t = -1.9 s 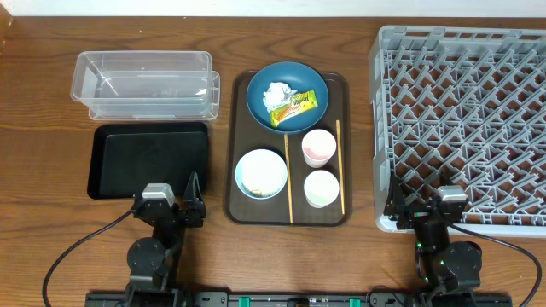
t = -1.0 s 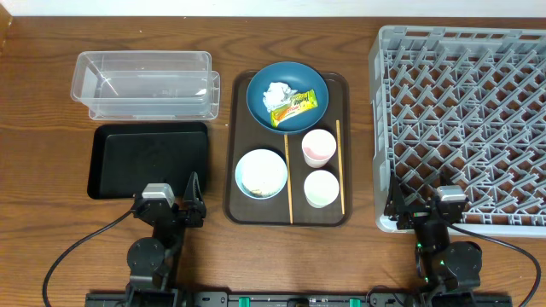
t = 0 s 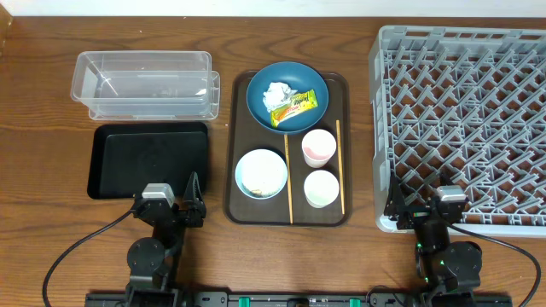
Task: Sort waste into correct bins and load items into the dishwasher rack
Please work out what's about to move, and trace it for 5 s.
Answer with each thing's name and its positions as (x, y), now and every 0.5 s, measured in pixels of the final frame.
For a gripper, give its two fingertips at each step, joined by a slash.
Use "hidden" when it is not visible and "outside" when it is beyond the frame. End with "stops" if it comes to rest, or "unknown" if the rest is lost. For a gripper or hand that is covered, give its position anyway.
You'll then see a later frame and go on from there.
robot's left gripper: (166, 176)/(193, 174) (166, 176)/(193, 174) (171, 181)/(196, 179) (181, 171)/(206, 168) (182, 199)/(208, 193) (176, 194)/(214, 185) (183, 140)/(225, 134) (197, 89)/(241, 88) (232, 67)/(272, 70) (255, 82)/(291, 86) (263, 91)/(287, 94)
robot's right gripper: (393, 175)/(439, 172) (393, 175)/(439, 172) (393, 175)/(438, 173) (397, 172)/(442, 171) (390, 156)/(436, 155) (391, 149)/(438, 148) (391, 150)/(438, 149) (391, 150)/(438, 149) stops

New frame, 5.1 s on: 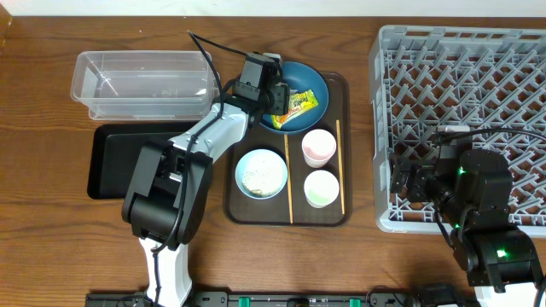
crumpled white napkin: (278, 96) hidden (265, 70) hidden hidden (191, 87) (191, 87) (191, 87) (191, 87) hidden (191, 87)
yellow snack wrapper: (293, 107) (292, 107) (289, 106) (289, 106) (289, 106) (289, 106) (286, 102) (283, 99) (265, 83) (200, 57) (177, 55)
robot's left gripper: (264, 91)/(286, 93) (273, 93)/(276, 94) (244, 56)/(247, 56) (184, 57)/(191, 56) (197, 63)/(225, 61) (257, 83)/(284, 92) (267, 104)/(294, 114) (280, 109)/(281, 109) (265, 93)/(266, 93) (192, 73)/(195, 73) (158, 68)/(191, 66)

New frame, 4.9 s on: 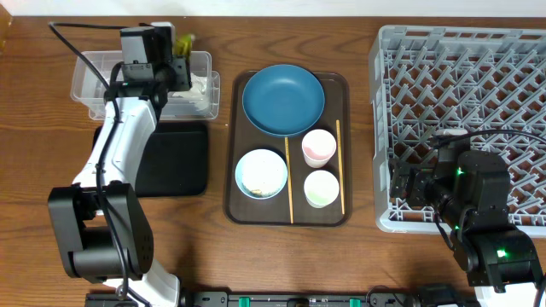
yellow snack wrapper: (178, 52) (170, 69) (163, 83) stops
light blue bowl: (261, 174) (261, 174) (261, 174) (261, 174) (261, 174) (261, 174) (261, 174) (260, 176) (257, 177) (230, 164) (197, 147)
rice food scraps: (262, 177) (262, 177) (262, 177) (262, 177) (262, 177) (262, 177) (262, 177) (261, 179) (257, 180) (229, 168) (195, 151)
robot's left gripper: (162, 66)/(187, 65) (161, 94)/(198, 89) (212, 137)/(250, 131) (252, 164)/(289, 166) (272, 174)/(302, 178) (278, 180)/(294, 182) (284, 181)/(287, 182) (284, 182)/(285, 182) (280, 182)/(281, 182) (271, 168)/(272, 168) (217, 137)/(218, 137)

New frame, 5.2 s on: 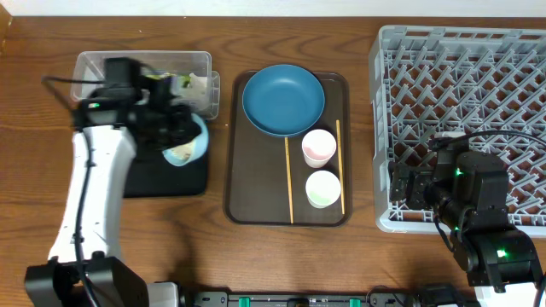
light blue bowl: (183, 140) (169, 142) (158, 141) (156, 132) (154, 131) (152, 132) (159, 133) (172, 136) (230, 161) (245, 158) (258, 165)
rice food scraps: (181, 145) (164, 157) (152, 171) stops
robot's left gripper: (195, 131)/(196, 130) (167, 130)/(167, 130) (150, 129)/(150, 129) (145, 119)/(145, 119) (142, 120)/(142, 119) (139, 119)/(138, 119) (140, 123)/(139, 123) (170, 127)/(170, 126) (247, 162)/(247, 162) (266, 163)/(267, 163) (276, 168)/(279, 169)

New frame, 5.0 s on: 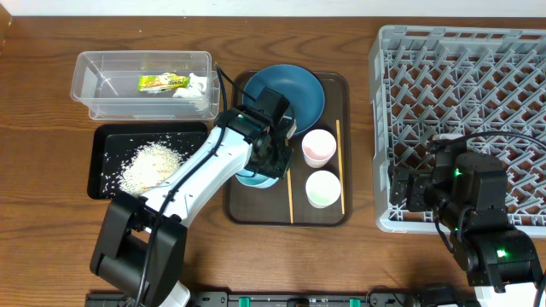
light blue bowl: (258, 165) (268, 170) stops
pink cup: (318, 148) (318, 148) (318, 148) (318, 148) (316, 150) (310, 136) (311, 112) (327, 121) (333, 129) stops
wooden chopstick: (288, 179) (299, 177) stops
robot's left gripper: (276, 168)/(279, 169) (265, 167)/(289, 173) (283, 118)/(310, 127) (286, 137)/(309, 142) (298, 146)/(306, 148) (302, 140)/(303, 141) (286, 101)/(287, 100) (315, 121)/(315, 121) (319, 125)/(319, 125) stops
robot's right gripper: (389, 168)/(436, 166) (389, 168)/(436, 166) (389, 168)/(436, 166) (389, 168)/(436, 166) (389, 168)/(436, 165) (390, 166)/(437, 164) (369, 147)/(411, 135) (334, 162)/(355, 128) (333, 159)/(350, 115) stops

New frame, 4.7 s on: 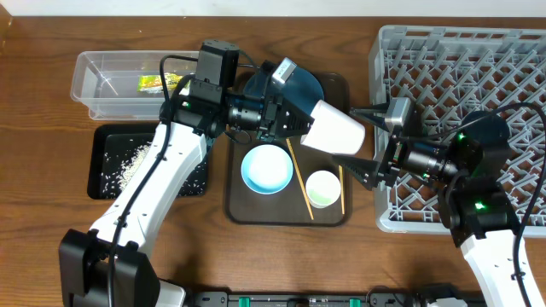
pink cup: (333, 129) (334, 130) (337, 131) (339, 153) (346, 149) (352, 140) (359, 130) stops
pale green cup: (322, 189) (322, 189) (322, 189) (333, 193) (330, 202) (321, 202) (312, 203) stops
robot's left gripper: (319, 127)/(320, 127) (321, 129)/(321, 129) (324, 131)/(324, 131) (318, 132)/(326, 129) (316, 129)/(321, 128) (316, 129)/(321, 128) (306, 141)/(316, 139) (280, 152)/(299, 154) (280, 139)/(303, 158) (304, 162)/(321, 188) (310, 175)/(323, 200)
robot's right gripper: (333, 156)/(350, 113) (333, 157)/(349, 113) (334, 155)/(347, 118) (335, 155)/(347, 124) (336, 151)/(351, 123) (336, 151)/(352, 123) (336, 152)/(353, 123) (348, 153)/(372, 134) (382, 155)/(425, 144) (398, 161)/(444, 156) (398, 161)/(444, 156)

